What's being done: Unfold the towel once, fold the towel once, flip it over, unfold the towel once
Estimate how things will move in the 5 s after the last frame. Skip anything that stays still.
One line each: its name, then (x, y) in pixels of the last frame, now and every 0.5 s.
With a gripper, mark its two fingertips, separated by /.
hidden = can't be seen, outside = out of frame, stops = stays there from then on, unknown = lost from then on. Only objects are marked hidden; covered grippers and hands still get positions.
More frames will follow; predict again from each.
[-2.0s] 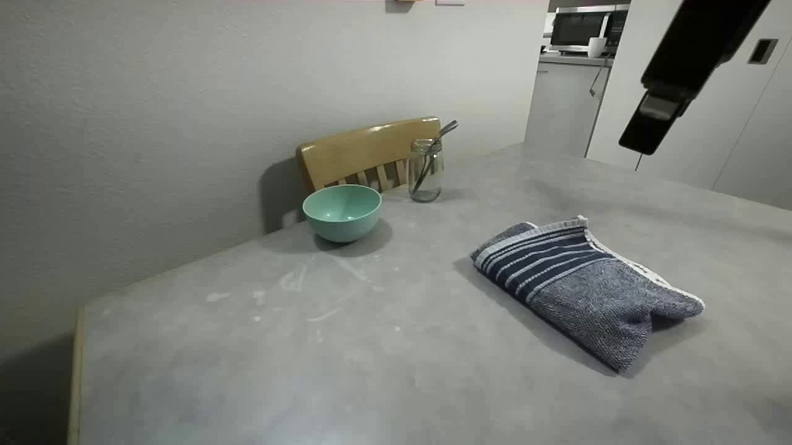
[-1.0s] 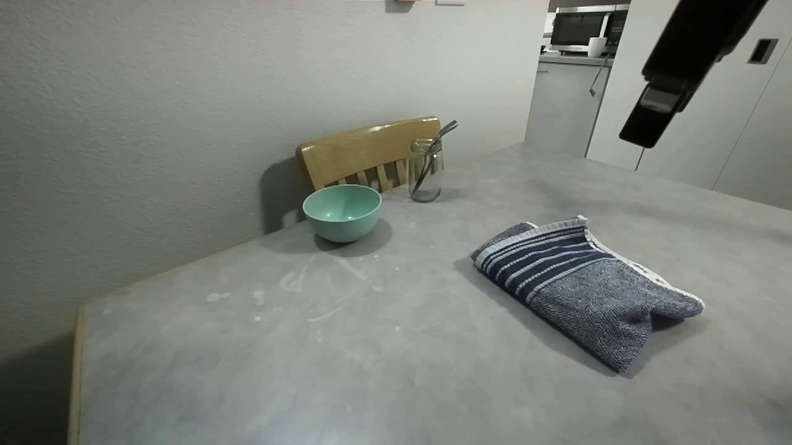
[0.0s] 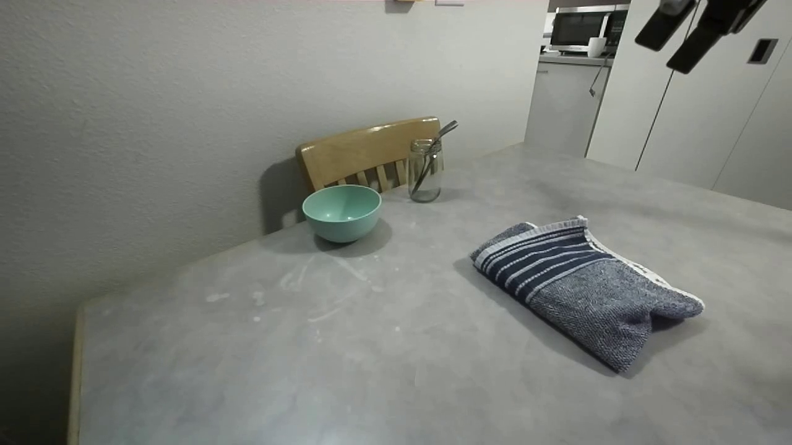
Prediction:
gripper: (673, 66)/(649, 45) (663, 93)/(647, 60) (657, 90)/(645, 61) (663, 74)/(671, 46) (636, 102)/(639, 77) (623, 119)/(622, 98) (629, 166)/(639, 160) (612, 191)/(624, 195) (606, 196)/(618, 202) (600, 199)/(605, 212) (583, 202)/(589, 216)

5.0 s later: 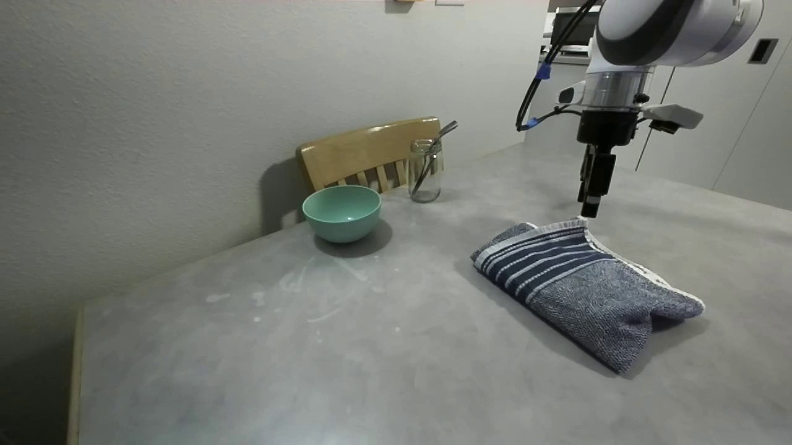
blue striped towel: (585, 288) (585, 288) (585, 288) (585, 288) (585, 288) (585, 287) (585, 287) (582, 280) (577, 271) (571, 266) (566, 262)
gripper: (583, 202)/(589, 216) (583, 211)/(590, 224) (578, 220)/(587, 227) (586, 230)/(594, 233) (586, 237)/(591, 237) (584, 236)/(588, 236) (583, 233)/(584, 233) (573, 218)/(573, 218) (578, 190)/(576, 190) (560, 183)/(558, 183) (532, 172)/(529, 171)

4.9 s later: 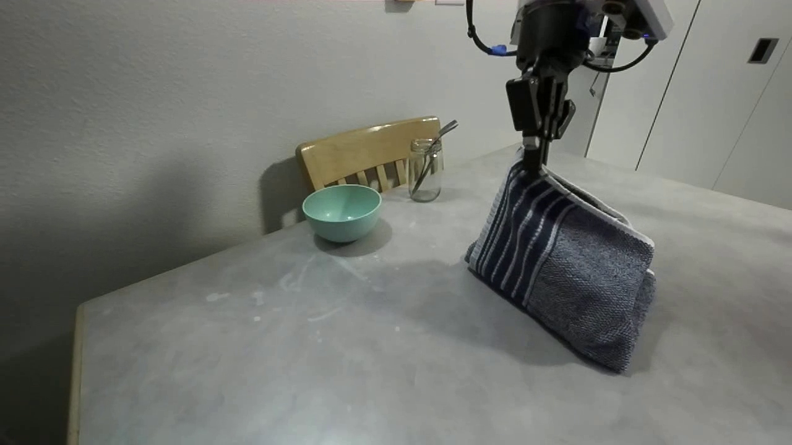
blue striped towel: (567, 262) (565, 263) (574, 260) (579, 254) (563, 271) (548, 292) (545, 300) (523, 317) (514, 326) stops
gripper: (535, 172)/(533, 171) (533, 172)/(530, 171) (563, 160)/(560, 159) (565, 157)/(561, 155) (516, 174)/(513, 172) (468, 226)/(464, 225) (445, 243)/(441, 242) (445, 264)/(423, 263) (473, 215)/(429, 217) (533, 174)/(496, 181) (560, 197)/(540, 200)

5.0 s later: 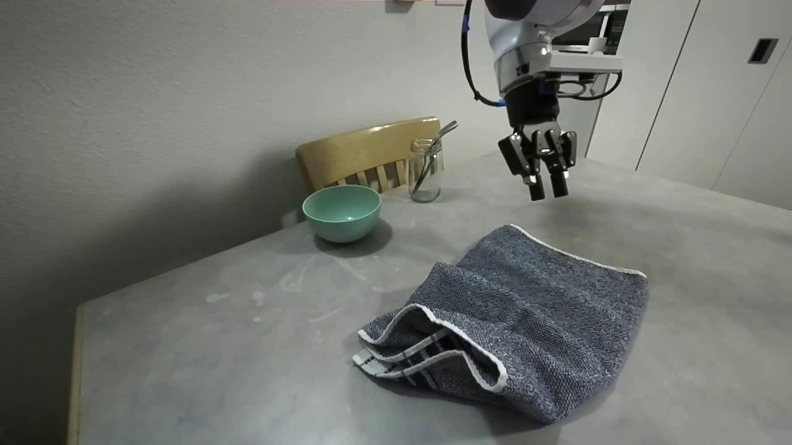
blue striped towel: (514, 326) (514, 326) (514, 326) (514, 326) (514, 326) (516, 321) (529, 295) (551, 272) (557, 268) stops
gripper: (560, 197)/(540, 200) (537, 214)/(537, 214) (526, 229)/(526, 229) (528, 242)/(528, 242) (524, 253)/(523, 253) (525, 253)/(525, 253) (538, 238)/(538, 238) (589, 224)/(589, 225) (585, 220)/(577, 224) (558, 203)/(534, 209) (539, 213)/(510, 226)

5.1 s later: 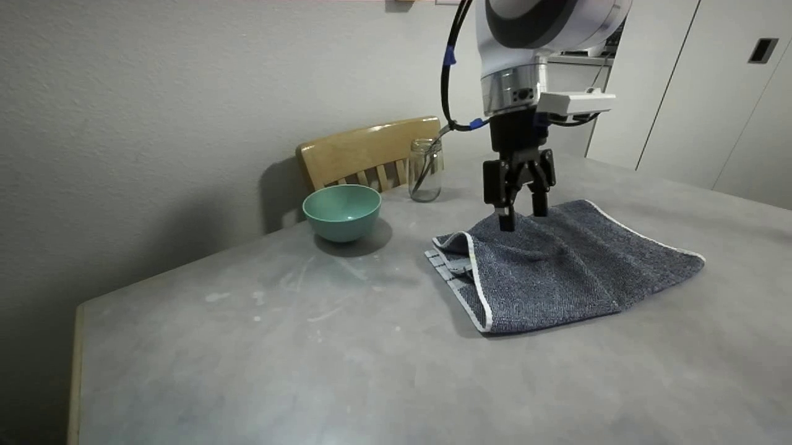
gripper: (538, 217)/(510, 231) (535, 221)/(507, 236) (521, 224)/(492, 239) (508, 256)/(469, 284) (487, 246)/(454, 280) (468, 263)/(441, 295) (467, 254)/(440, 288) (491, 240)/(462, 282) (497, 256)/(471, 298) (492, 258)/(466, 298) (473, 247)/(445, 283)

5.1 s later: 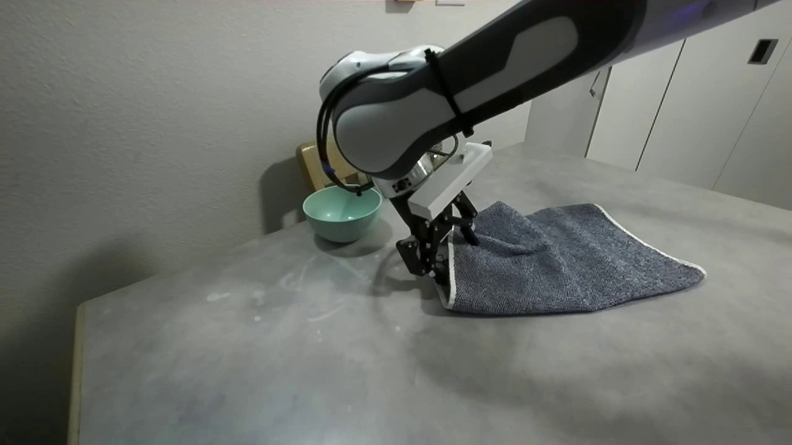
blue striped towel: (552, 262) (552, 262) (552, 262) (552, 262) (552, 262) (551, 262) (542, 261) (507, 266) (473, 271) (470, 275) (488, 269)
gripper: (472, 246)/(444, 282) (460, 247)/(422, 277) (453, 243)/(406, 265) (461, 250)/(414, 270) (472, 248)/(426, 267) (467, 253)/(437, 265) (438, 259)/(435, 261) (401, 267)/(398, 268) (380, 276)/(377, 277) (389, 277)/(387, 278) (443, 251)/(442, 252)

